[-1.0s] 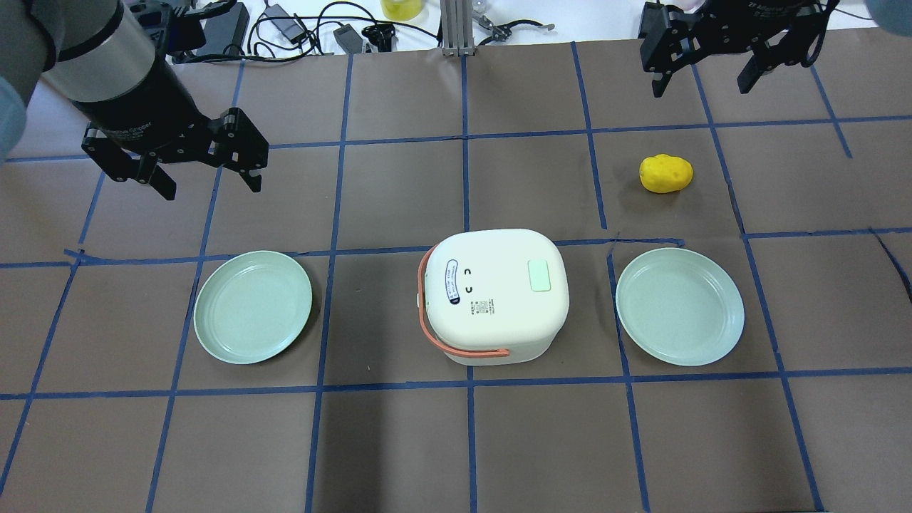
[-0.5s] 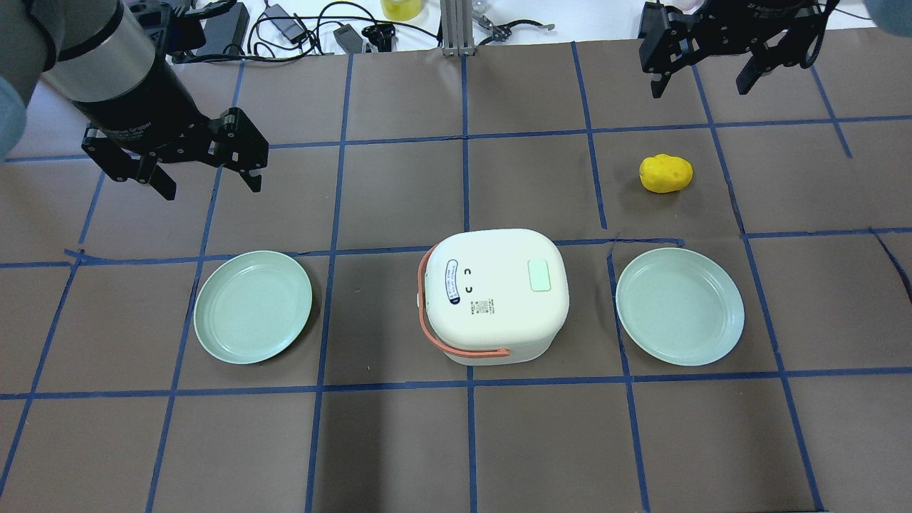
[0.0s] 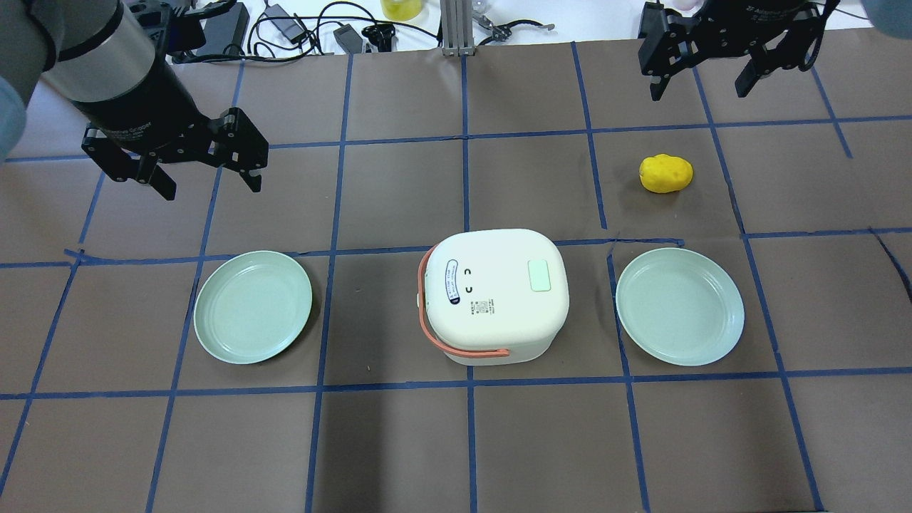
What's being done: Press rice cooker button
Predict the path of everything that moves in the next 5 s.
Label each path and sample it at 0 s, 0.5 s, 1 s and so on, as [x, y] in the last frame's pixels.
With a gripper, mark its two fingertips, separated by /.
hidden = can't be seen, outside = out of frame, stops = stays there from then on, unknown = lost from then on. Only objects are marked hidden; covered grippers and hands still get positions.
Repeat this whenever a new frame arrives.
white rice cooker lid: [496, 288] [496, 288] [496, 288] [496, 288] [496, 288] [496, 288] [496, 288] [496, 288] [496, 287] [484, 278] [443, 259]
robot's right gripper: [658, 93]/[737, 90] [672, 102]/[716, 100] [677, 121]/[677, 121] [633, 163]/[633, 163] [588, 212]/[588, 212] [551, 251]/[551, 251] [546, 270]/[546, 270] [546, 272]/[546, 272] [547, 269]/[548, 269] [539, 212]/[595, 207] [597, 140]/[671, 136]

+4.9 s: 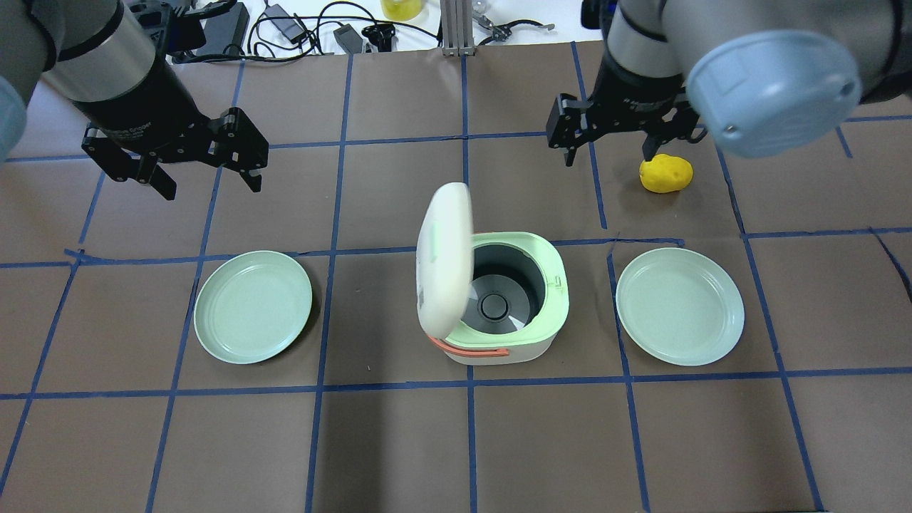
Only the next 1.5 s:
robot's right gripper: [582, 150]/[655, 147] [642, 98]/[721, 99] [656, 90]/[736, 90] [655, 93]/[734, 94]

